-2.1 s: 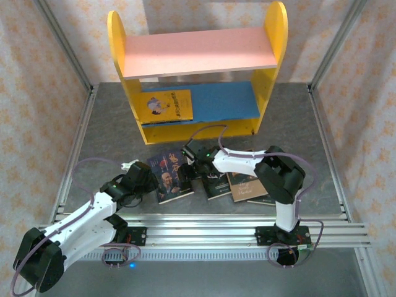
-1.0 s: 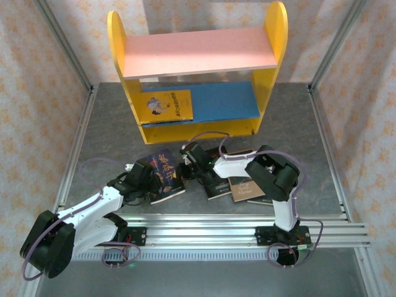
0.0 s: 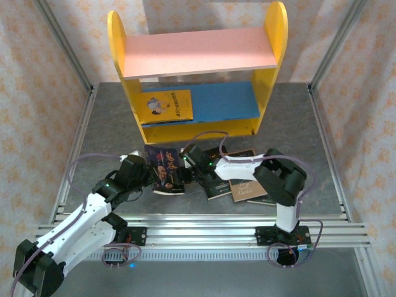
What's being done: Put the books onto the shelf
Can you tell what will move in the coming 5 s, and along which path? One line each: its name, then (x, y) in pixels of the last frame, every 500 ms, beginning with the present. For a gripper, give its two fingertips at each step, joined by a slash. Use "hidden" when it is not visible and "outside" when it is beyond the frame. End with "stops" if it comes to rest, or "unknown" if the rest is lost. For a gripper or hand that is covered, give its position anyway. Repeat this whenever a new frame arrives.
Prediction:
dark blue book with portrait: (165, 170) (166, 157) (180, 132) (184, 116) (185, 111) (187, 112) (188, 115) (187, 117) (184, 119) (183, 120) (188, 113)
robot's left gripper: (152, 173)/(153, 172) (153, 160)/(154, 159) (166, 137)/(168, 136) (176, 122)/(177, 121) (176, 119)/(177, 119) (181, 127)/(182, 127) (180, 131)/(181, 130) (181, 130)/(182, 129) (180, 131)/(181, 131) (176, 135)/(177, 134) (148, 136)/(157, 129)
robot's right gripper: (175, 179)/(183, 177) (186, 164)/(199, 162) (188, 157)/(202, 159) (190, 143)/(203, 150) (190, 138)/(199, 149) (192, 136)/(197, 149) (198, 137)/(201, 148) (198, 135)/(200, 147) (195, 136)/(196, 145) (197, 139)/(197, 141) (206, 129)/(206, 130)

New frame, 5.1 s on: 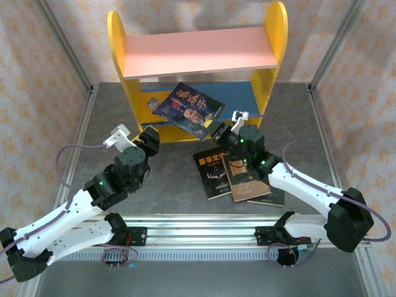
dark blue book with portrait: (189, 111) (186, 108) (177, 108) (170, 105) (168, 103) (167, 102) stops
robot's left gripper: (141, 135)/(151, 127) (135, 131)/(147, 125) (139, 126)/(151, 120) (143, 124)/(155, 119) (147, 121)/(159, 116) stops
robot's right gripper: (207, 124)/(207, 125) (205, 114)/(206, 115) (196, 112)/(197, 112) (190, 108)/(191, 108) (186, 103)/(187, 103) (185, 104)/(186, 104) (185, 104)/(186, 104) (185, 104)/(186, 104) (184, 104)/(187, 105) (183, 103)/(189, 104) (186, 105)/(195, 106)

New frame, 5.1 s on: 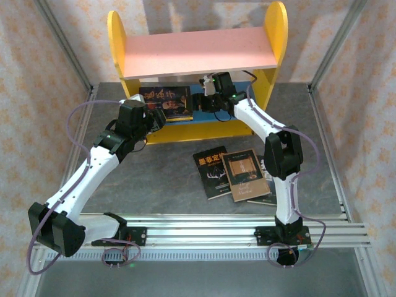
tan and green book: (245, 175) (245, 175) (245, 175) (245, 175) (245, 175) (245, 175) (245, 175) (242, 175) (235, 175) (226, 176) (219, 177)
robot's left gripper: (149, 120)/(160, 115) (149, 122)/(160, 117) (149, 123)/(160, 118) (148, 127)/(159, 122) (158, 152)/(168, 148) (203, 180)/(214, 179) (218, 178)/(228, 177) (220, 179)/(231, 178) (219, 179)/(229, 177) (211, 174)/(221, 171) (196, 180)/(207, 178)
robot's right gripper: (186, 105)/(195, 106) (189, 106)/(197, 107) (185, 111)/(192, 111) (186, 112)/(194, 112) (210, 132)/(221, 132) (248, 154)/(265, 160) (252, 165)/(267, 173) (243, 169)/(254, 175) (245, 171)/(252, 175) (236, 180)/(243, 182) (224, 180)/(232, 182)

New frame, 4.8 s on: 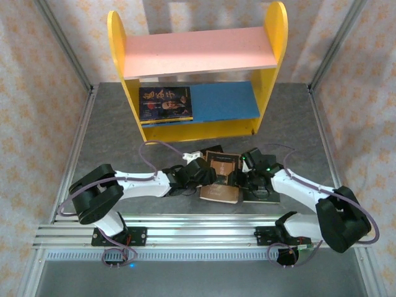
tan and green book: (220, 177) (216, 177) (213, 176) (209, 176) (207, 175) (208, 173) (211, 173) (210, 166) (206, 133) (197, 94) (186, 62)
robot's left gripper: (203, 176)/(214, 174) (191, 178)/(202, 175) (191, 182)/(202, 179) (193, 180)/(204, 177) (192, 176)/(202, 174) (195, 176)/(203, 175) (199, 175)/(203, 174) (204, 168)/(206, 168) (199, 142)/(202, 143) (188, 89)/(191, 90) (179, 63)/(183, 62)
robot's right gripper: (229, 182)/(236, 184) (223, 176)/(233, 177) (225, 178)/(231, 179) (221, 176)/(224, 176) (217, 175)/(221, 175) (216, 175)/(221, 175) (213, 175)/(223, 176) (222, 165)/(236, 167) (234, 146)/(251, 148) (237, 123)/(255, 124) (222, 84)/(233, 93)

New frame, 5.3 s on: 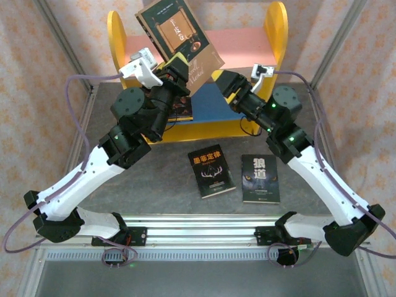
tan and green book: (179, 43) (179, 46) (178, 50) (177, 53) (176, 57) (173, 57) (168, 56) (166, 57) (165, 59) stops
robot's left gripper: (176, 56)/(179, 54) (177, 58)/(180, 56) (173, 64)/(178, 60) (150, 70)/(163, 63) (118, 55)/(135, 48) (144, 66)/(160, 63) (142, 66)/(157, 63) (146, 71)/(161, 68) (143, 68)/(158, 64) stops
robot's right gripper: (214, 75)/(220, 85) (195, 68)/(198, 80) (196, 69)/(197, 71) (207, 62)/(209, 63) (197, 59)/(199, 60) (187, 63)/(189, 64) (181, 60)/(184, 61) (178, 58)/(182, 60) (180, 51)/(189, 55) (183, 51)/(195, 54) (184, 54)/(197, 56)

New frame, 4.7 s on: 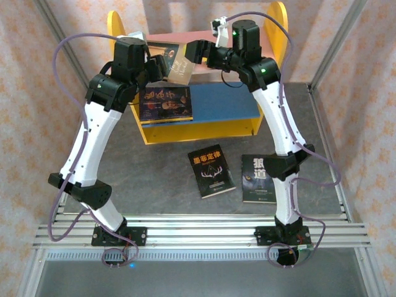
robot's right gripper: (183, 52)/(196, 55) (182, 55)/(195, 57) (178, 52)/(190, 55) (179, 45)/(191, 50) (184, 51)/(197, 54) (177, 69)/(192, 69) (176, 85)/(192, 84) (177, 83)/(193, 82) (181, 75)/(198, 73) (180, 72)/(198, 69) (180, 70)/(198, 67)

